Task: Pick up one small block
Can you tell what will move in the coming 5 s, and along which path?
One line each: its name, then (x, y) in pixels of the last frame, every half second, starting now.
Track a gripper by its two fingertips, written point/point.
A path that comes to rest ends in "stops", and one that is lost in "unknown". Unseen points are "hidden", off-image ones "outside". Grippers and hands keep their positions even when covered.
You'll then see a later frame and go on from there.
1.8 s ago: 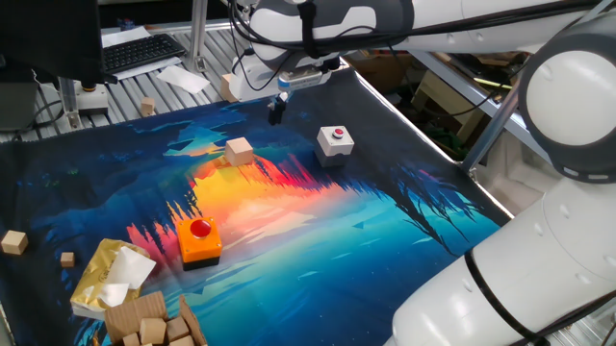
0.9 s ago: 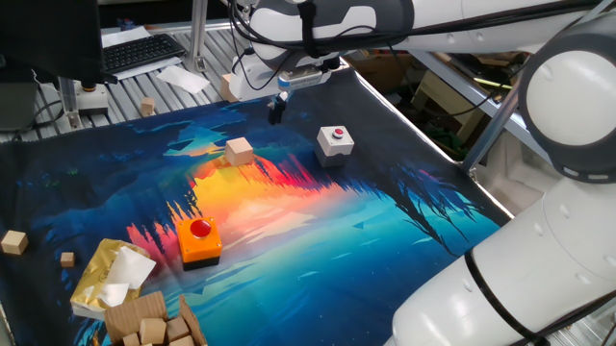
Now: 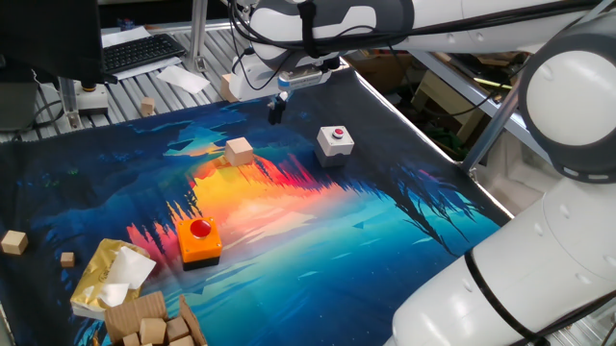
gripper: (274, 123)/(274, 123) (274, 123)/(274, 123) (274, 123)/(274, 123) (274, 123)/(274, 123) (274, 123)/(274, 123) (273, 123)/(273, 123) (268, 120)/(268, 120) (263, 120)/(263, 120) (259, 125)/(259, 125) stops

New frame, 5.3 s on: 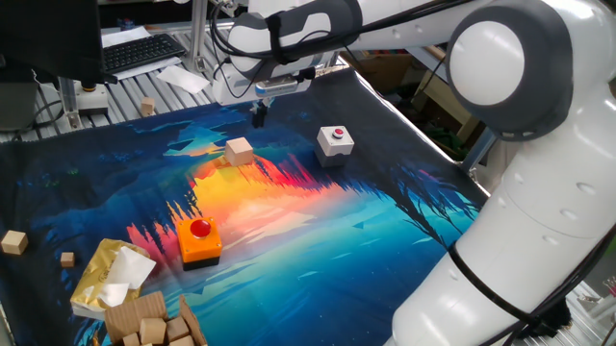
gripper: (257, 127)/(257, 127) (258, 127)/(258, 127) (259, 128)/(259, 128) (258, 128)/(258, 128) (256, 134)/(256, 134) (246, 136)/(246, 136) stops

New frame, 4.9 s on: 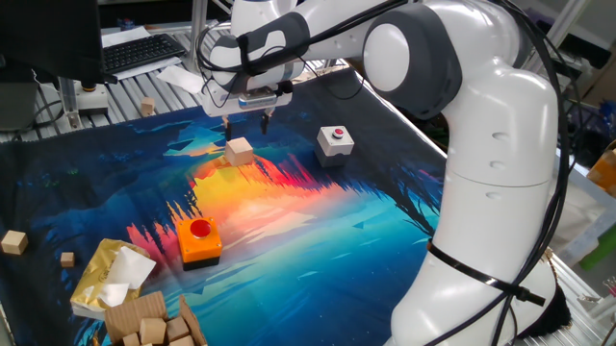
gripper: (246, 137)/(246, 137) (260, 135)/(229, 141) (255, 143)/(225, 150) (254, 144)/(224, 151) (254, 147)/(224, 153) (253, 148)/(224, 156) (253, 148)/(223, 156) (253, 148)/(223, 156) (253, 148)/(223, 156) (246, 150)/(230, 154) (245, 144)/(228, 147)

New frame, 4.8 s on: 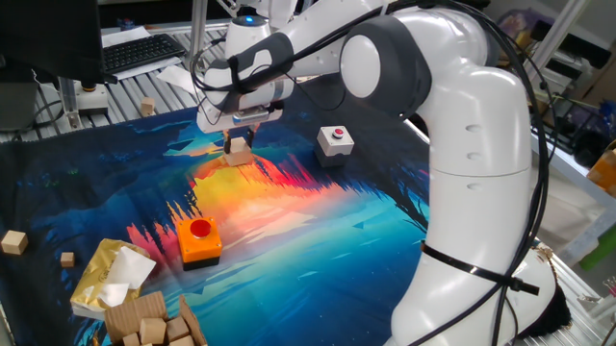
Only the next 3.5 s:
wooden cube: (238, 152) (237, 140) (236, 131) (236, 138) (237, 145) (237, 151) (237, 174) (238, 198)
gripper: (246, 149)/(229, 153) (245, 140)/(227, 144) (246, 130)/(228, 133) (246, 129)/(227, 132) (247, 135)/(228, 138) (247, 147)/(228, 151) (244, 153)/(225, 156) (244, 153)/(225, 156)

